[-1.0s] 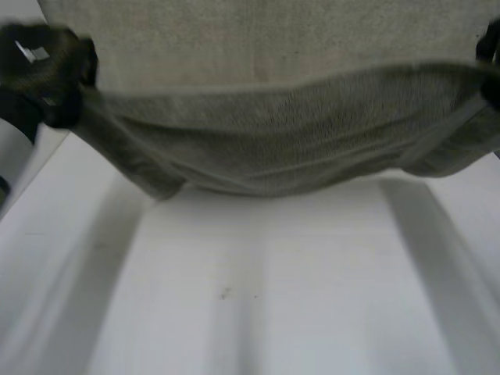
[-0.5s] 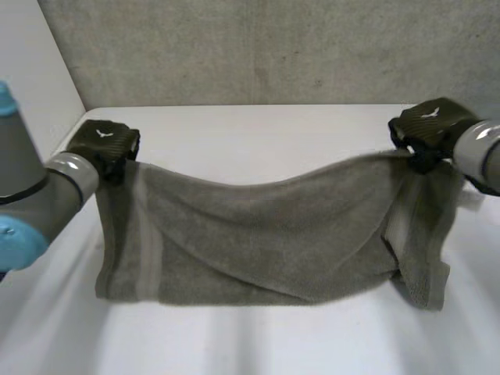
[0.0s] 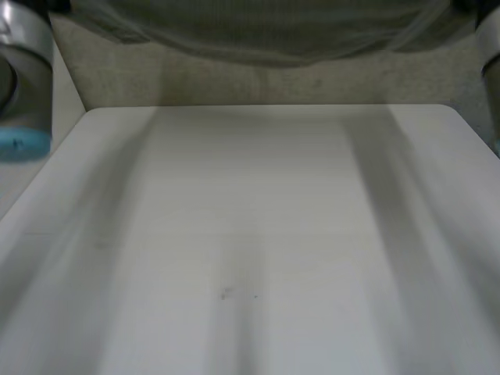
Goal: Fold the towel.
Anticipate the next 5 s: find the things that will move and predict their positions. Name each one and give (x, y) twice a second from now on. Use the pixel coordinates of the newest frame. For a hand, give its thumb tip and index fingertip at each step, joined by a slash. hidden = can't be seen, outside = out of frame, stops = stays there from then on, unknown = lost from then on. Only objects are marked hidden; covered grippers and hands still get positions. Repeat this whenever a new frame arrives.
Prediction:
gray towel: (266, 20) (255, 179) (261, 177) (271, 218) (270, 206) (274, 206) (275, 207) (281, 208) (309, 214) (294, 220) (275, 222)
left robot hand: (61, 9)/(66, 2) (125, 195)/(128, 183) (119, 198)/(123, 187) (90, 259)/(99, 243) (125, 190)/(131, 177) (135, 180)/(151, 128) (136, 218)/(146, 147) (135, 230)/(144, 157) (135, 232)/(143, 158) (136, 233)/(144, 159) (150, 234)/(162, 158)
right robot hand: (460, 7)/(456, 0) (365, 218)/(358, 201) (404, 223)/(398, 210) (462, 253)/(443, 234) (412, 190)/(401, 173) (407, 184)/(395, 132) (424, 231)/(412, 186) (447, 227)/(439, 205) (392, 180)/(378, 149) (272, 217)/(240, 170) (299, 240)/(278, 179)

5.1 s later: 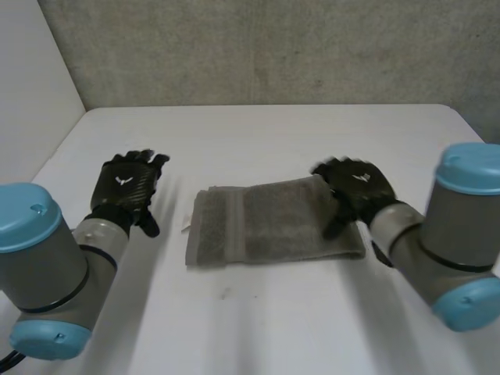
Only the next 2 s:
gray towel: (275, 222) (277, 221) (253, 222) (252, 230) (252, 230)
left robot hand: (154, 234)/(167, 158) (209, 208)/(227, 128) (176, 183)/(187, 100) (198, 217)/(207, 142) (210, 215)/(218, 140)
right robot hand: (328, 235)/(313, 171) (351, 238)/(346, 215) (222, 238)/(200, 206) (252, 247)/(227, 187) (296, 204)/(281, 138)

